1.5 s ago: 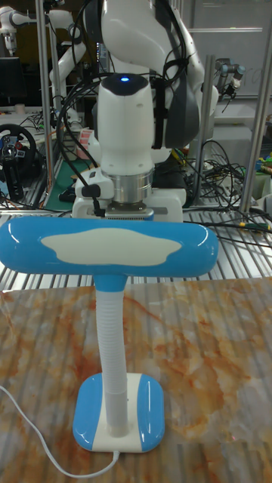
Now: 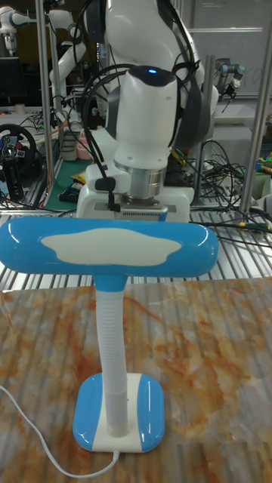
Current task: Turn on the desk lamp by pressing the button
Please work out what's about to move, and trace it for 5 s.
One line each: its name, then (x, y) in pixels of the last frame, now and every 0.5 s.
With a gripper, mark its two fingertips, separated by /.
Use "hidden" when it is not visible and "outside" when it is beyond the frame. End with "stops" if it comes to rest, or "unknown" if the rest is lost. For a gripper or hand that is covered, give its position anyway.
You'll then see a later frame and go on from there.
robot gripper with black fingers: (128, 264)/(132, 264) (125, 266)/(129, 267) (122, 269)/(126, 269) (122, 270)/(126, 271) (125, 271)/(129, 271) (127, 273)/(131, 273) (127, 277)/(132, 278) (128, 282)/(132, 283) (127, 292)/(132, 292) (127, 303)/(132, 304) (126, 311)/(131, 312)

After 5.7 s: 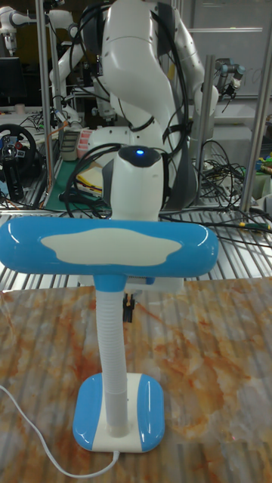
robot gripper with black fingers: (125, 321)/(130, 322) (125, 322)/(130, 322) (125, 324)/(130, 324) (128, 333)/(132, 333) (130, 342)/(134, 343) (130, 349)/(135, 350) (127, 357)/(132, 357) (124, 364)/(128, 365) (121, 369)/(125, 369) (118, 371)/(123, 371) (116, 373)/(121, 373)

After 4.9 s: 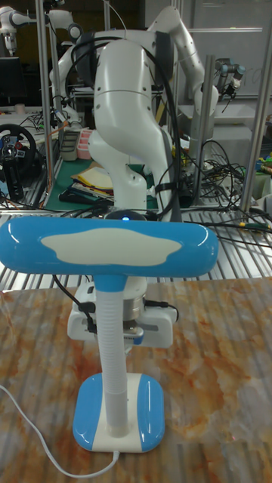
robot gripper with black fingers: (116, 373)/(121, 373) (116, 375)/(121, 375) (116, 377)/(121, 377) (117, 378)/(121, 379) (117, 380)/(122, 380) (117, 381)/(122, 381) (118, 382)/(122, 383) (118, 384)/(122, 384) (118, 383)/(122, 384) (118, 380)/(123, 381) (118, 377)/(123, 378)

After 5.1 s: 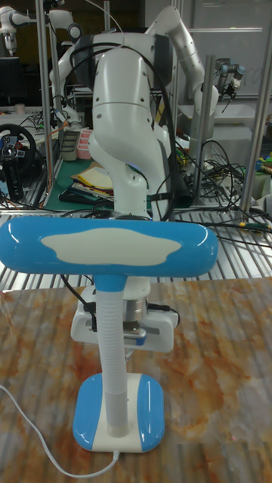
robot gripper with black fingers: (118, 377)/(123, 377) (118, 369)/(123, 369) (118, 360)/(122, 361) (120, 348)/(124, 349) (123, 334)/(127, 334) (126, 325)/(131, 325) (131, 317)/(135, 318) (133, 313)/(138, 313) (135, 311)/(139, 311) (135, 308)/(140, 309) (136, 305)/(142, 305)

